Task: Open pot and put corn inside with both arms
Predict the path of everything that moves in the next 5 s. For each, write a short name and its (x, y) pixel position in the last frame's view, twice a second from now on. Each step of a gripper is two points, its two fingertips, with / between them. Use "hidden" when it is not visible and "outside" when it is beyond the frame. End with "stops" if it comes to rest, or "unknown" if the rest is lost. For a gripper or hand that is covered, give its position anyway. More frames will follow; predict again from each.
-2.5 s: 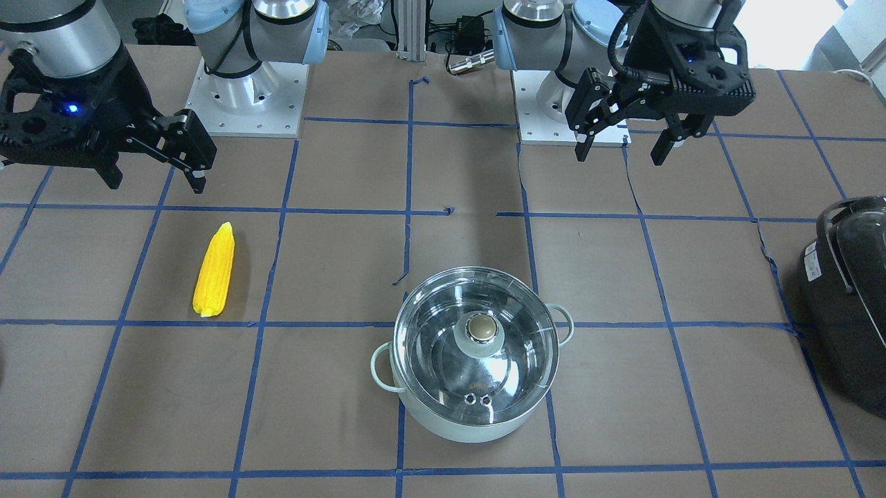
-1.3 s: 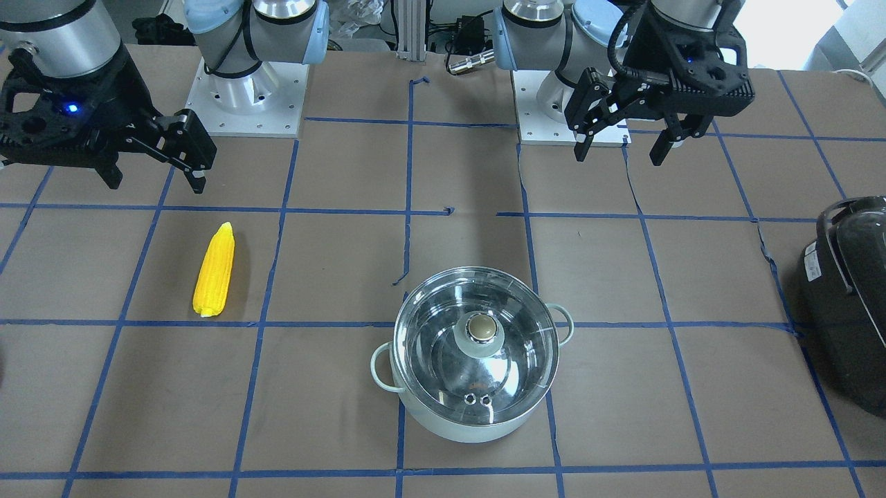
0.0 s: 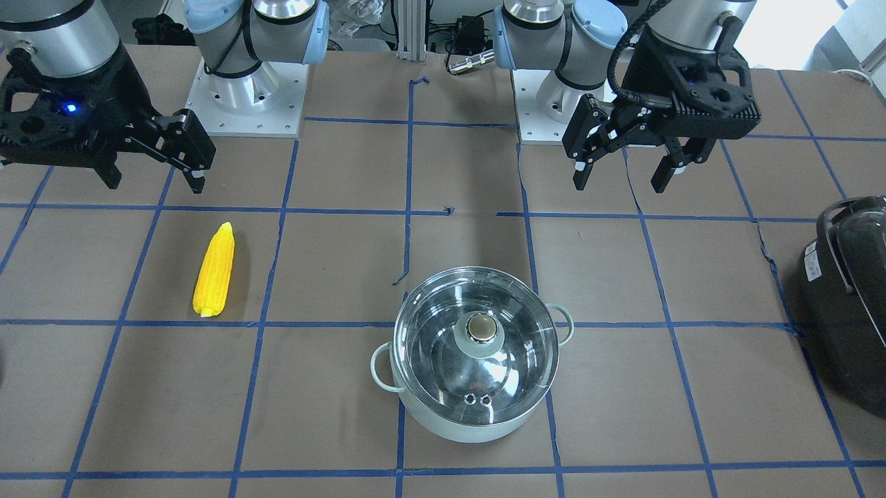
glass pot lid: (476, 343) (476, 343) (476, 343) (476, 343) (476, 343) (474, 342) (476, 340) (514, 337) (627, 335) (699, 337) (699, 346)
robot's left gripper: (652, 188)/(581, 185) (637, 225)/(564, 220) (546, 293)/(477, 291) (508, 332)/(448, 330) (503, 339)/(447, 338) (496, 339)/(453, 338) (492, 337)/(459, 336) (513, 327)/(479, 327) (642, 324)/(606, 321) (743, 334)/(712, 330) (724, 346)/(697, 343)

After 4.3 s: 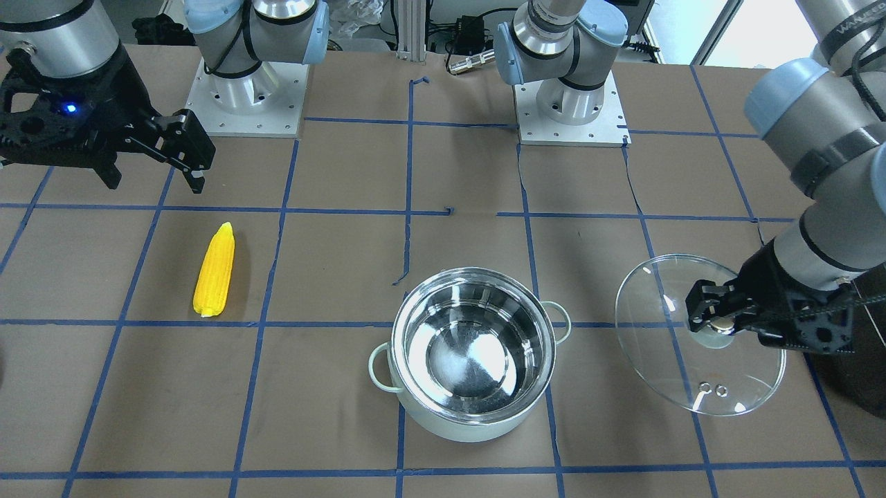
glass pot lid: (699, 333) (699, 342) (697, 349) (690, 349) stops
yellow corn cob: (213, 271) (213, 271) (213, 271) (213, 271) (213, 271) (213, 271) (213, 271) (213, 271) (200, 283) (282, 300) (373, 318)
robot's left gripper: (724, 331)/(691, 327) (733, 342)/(705, 339) (714, 348)/(687, 345) (711, 344)/(681, 341) (733, 317)/(679, 310) (695, 202)/(626, 196) (658, 163)/(586, 162) (664, 178)/(590, 177) (657, 175)/(585, 174) stops
robot's right gripper: (198, 188)/(121, 184) (198, 188)/(121, 183) (194, 187)/(117, 183) (191, 208)/(123, 203) (209, 247)/(152, 242) (233, 267)/(183, 263) (238, 271)/(196, 268) (232, 273)/(207, 271) (215, 283)/(197, 282) (241, 297)/(221, 296) (355, 313)/(334, 311)

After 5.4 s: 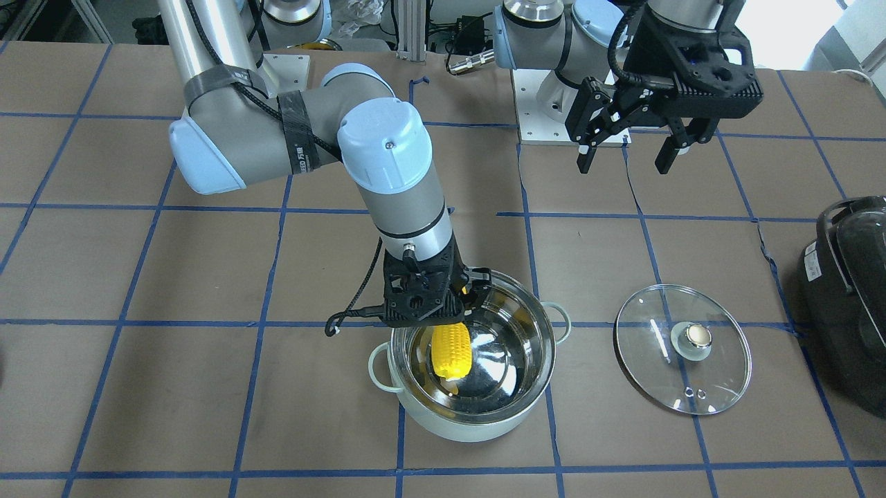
yellow corn cob: (451, 333) (458, 343) (465, 353) stops
robot's right gripper: (456, 316)/(435, 318) (487, 333)/(467, 337) (491, 318)/(434, 328) (396, 272)/(328, 275) (302, 195)/(230, 196) (270, 175)/(194, 174) stops

